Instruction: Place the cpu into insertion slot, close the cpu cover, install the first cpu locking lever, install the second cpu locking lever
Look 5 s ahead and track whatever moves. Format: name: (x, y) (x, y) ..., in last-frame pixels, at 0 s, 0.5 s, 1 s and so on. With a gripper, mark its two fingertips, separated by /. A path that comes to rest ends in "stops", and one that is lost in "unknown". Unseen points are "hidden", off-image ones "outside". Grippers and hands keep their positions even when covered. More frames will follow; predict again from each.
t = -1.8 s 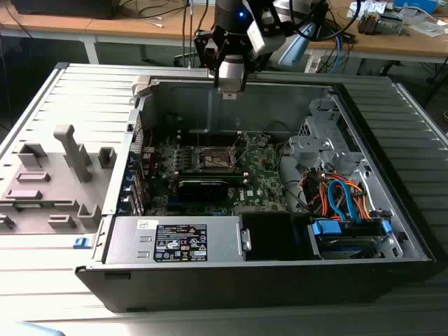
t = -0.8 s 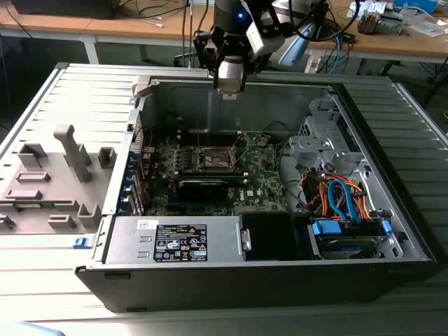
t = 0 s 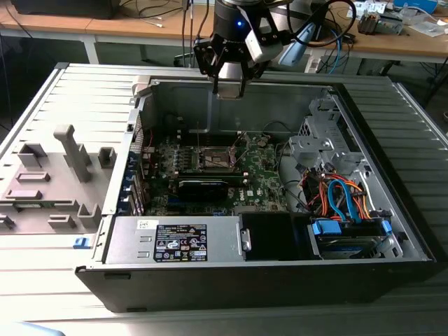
silver square CPU: (228, 92) (228, 92) (228, 95) (227, 96) (227, 97) (227, 98) (227, 100) (226, 101) (226, 103) (225, 105) (224, 107)
gripper: (239, 94)/(217, 92) (239, 95)/(217, 93) (239, 96)/(217, 95) (238, 99)/(216, 98) (238, 99)/(216, 98) (238, 100)/(215, 99) (237, 101)/(215, 100) (237, 103)/(215, 102) (237, 105)/(215, 104) (237, 107)/(215, 106) (235, 109)/(213, 108)

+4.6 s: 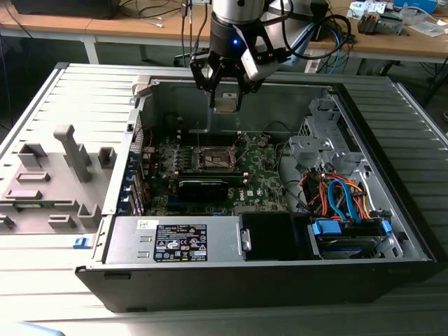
silver square CPU: (225, 105) (224, 108) (222, 111) (221, 113) (220, 116) stops
gripper: (236, 107)/(214, 106) (235, 109)/(213, 108) (234, 111)/(212, 110) (233, 115)/(211, 114) (231, 118)/(209, 117) stops

